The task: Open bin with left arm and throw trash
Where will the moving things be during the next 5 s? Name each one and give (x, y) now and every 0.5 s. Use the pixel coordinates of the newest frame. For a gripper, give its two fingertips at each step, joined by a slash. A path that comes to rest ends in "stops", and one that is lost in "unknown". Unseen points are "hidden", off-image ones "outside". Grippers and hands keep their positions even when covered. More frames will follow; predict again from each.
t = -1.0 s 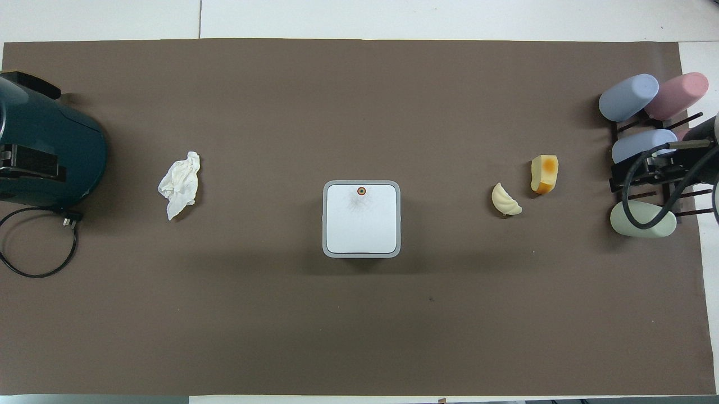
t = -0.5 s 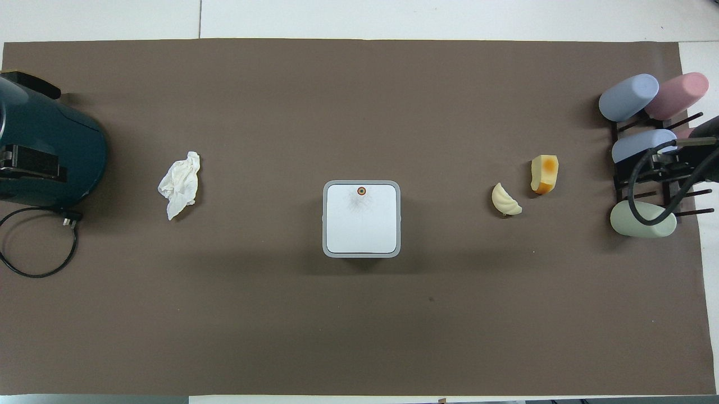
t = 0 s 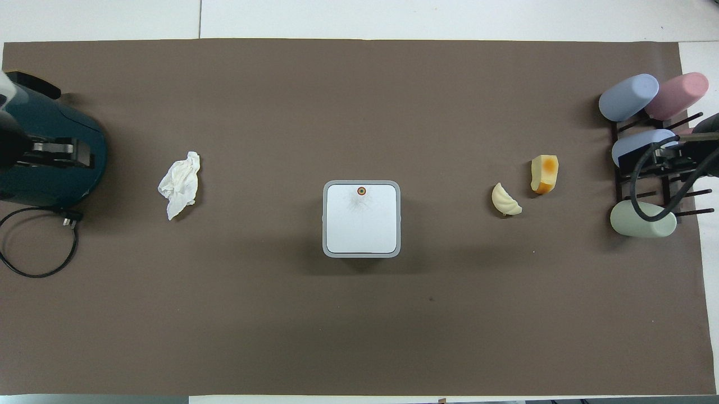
white bin lid: (362, 219) (362, 219) (362, 219) (362, 219) (362, 222) (362, 233) (362, 245) stops
yellow bread piece: (544, 174) (544, 174) (544, 174) (544, 174) (543, 173) (543, 173) (463, 158) (375, 194) (358, 211) (355, 217) (364, 226)
left gripper: (91, 150)/(91, 158) (228, 161)/(227, 168) (330, 185)/(329, 192) (366, 193)/(364, 199) (358, 212)/(356, 219) (335, 228)/(334, 236) (209, 197)/(209, 205) (130, 169)/(130, 177) (104, 151)/(104, 160) (153, 144)/(153, 154) (188, 164)/(186, 176)
right gripper: (619, 160)/(619, 172) (592, 162)/(597, 172) (545, 165)/(558, 174) (527, 171)/(551, 176) (530, 175)/(554, 177) (531, 175)/(553, 177) (453, 155)/(474, 159) (364, 187)/(385, 195) (347, 203)/(368, 210) (343, 205)/(368, 213) (359, 191)/(384, 201)

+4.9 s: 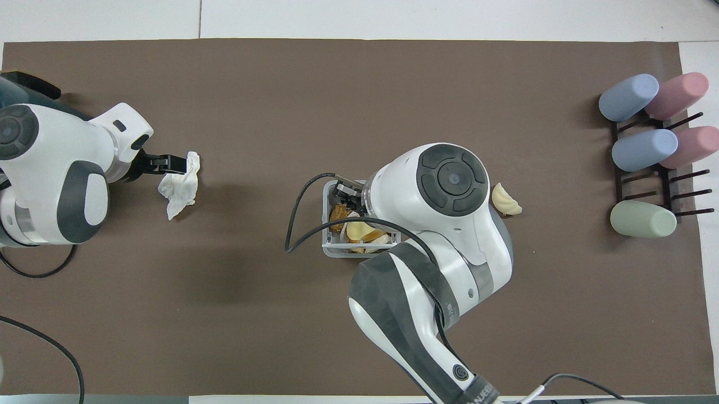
crumpled white tissue: (180, 185) (181, 185) (176, 176) (236, 177) (321, 200) hidden hidden (358, 214) stops
cream dumpling: (506, 201) hidden (506, 201) (506, 201) (506, 201) (509, 197) (515, 176) (478, 178) (415, 179) (356, 203) (340, 211)
left gripper: (187, 160)/(185, 173) (190, 173)/(189, 183) (191, 173)/(190, 181) (261, 170)/(261, 178) (342, 195)/(341, 203) (372, 217)/(369, 226) (372, 213)/(367, 229) (378, 210)/(377, 222) (315, 186)/(314, 195) (180, 164)/(180, 172) (85, 157)/(85, 165)
right gripper: (340, 201)/(370, 211) (407, 164)/(422, 175) (465, 162)/(479, 174) (491, 184)/(510, 198) (498, 192)/(514, 202) (501, 188)/(515, 197) (508, 160)/(521, 168) (475, 160)/(486, 165) (415, 162)/(425, 168) (358, 187)/(369, 193) (349, 172)/(360, 186)

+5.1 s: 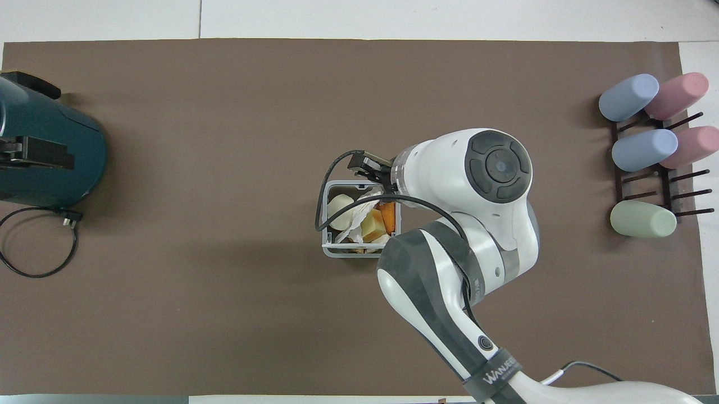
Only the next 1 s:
left gripper: (73, 157)/(73, 165) (63, 168)/(63, 176) (63, 171)/(63, 178)
right gripper: (351, 167)/(362, 183) (539, 126)/(542, 139) (578, 160)/(579, 176)

